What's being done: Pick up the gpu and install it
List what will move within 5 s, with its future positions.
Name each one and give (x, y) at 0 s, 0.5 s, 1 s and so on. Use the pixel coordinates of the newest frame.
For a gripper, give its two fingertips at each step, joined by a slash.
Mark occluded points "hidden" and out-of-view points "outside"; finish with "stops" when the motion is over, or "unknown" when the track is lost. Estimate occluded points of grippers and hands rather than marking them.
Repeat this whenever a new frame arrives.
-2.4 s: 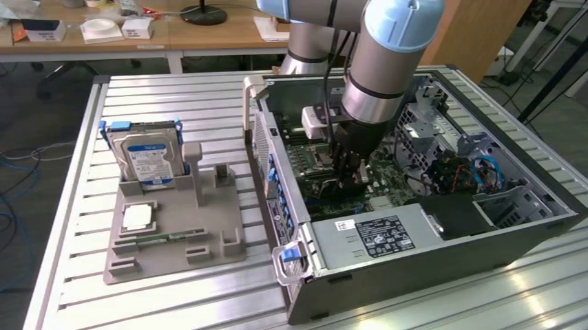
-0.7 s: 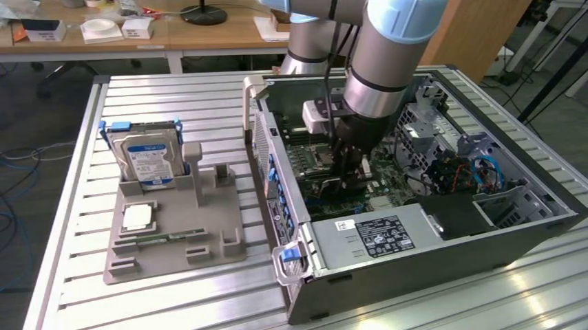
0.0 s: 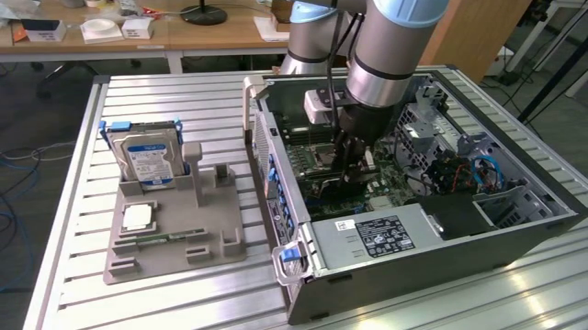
gripper: (337, 169)/(343, 185) (337, 171)/(343, 183) (339, 175)/(341, 180) (340, 177)/(340, 178) (340, 177)/(340, 178) (340, 177)/(340, 178) (340, 177)/(340, 178) (339, 180)/(339, 180) (339, 181)/(339, 181) (339, 179)/(339, 179) (341, 172)/(341, 172)

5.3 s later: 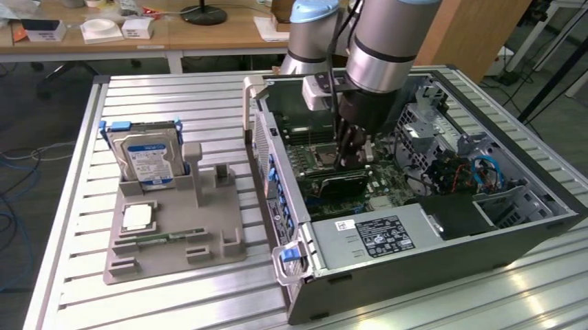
gripper: (340, 170)/(340, 170) (336, 169)/(336, 169) (335, 169)/(335, 169) (332, 169)/(332, 169) (328, 169)/(328, 170) (319, 170)/(319, 171) (311, 171)/(312, 172) (304, 172)/(305, 172) (300, 171)/(300, 171) (296, 170)/(296, 171) (294, 171)/(294, 171)

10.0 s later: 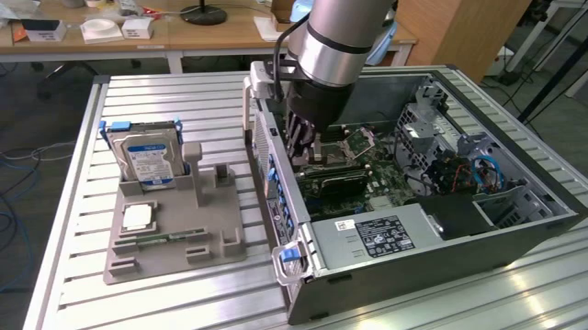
gripper: (291, 171)/(291, 171) (291, 171)/(291, 172) (292, 173)/(292, 173) (294, 173)/(294, 173) (298, 172)/(298, 172) (307, 171)/(307, 171) (320, 171)/(320, 171) (332, 171)/(332, 171) (336, 172)/(337, 172) stops

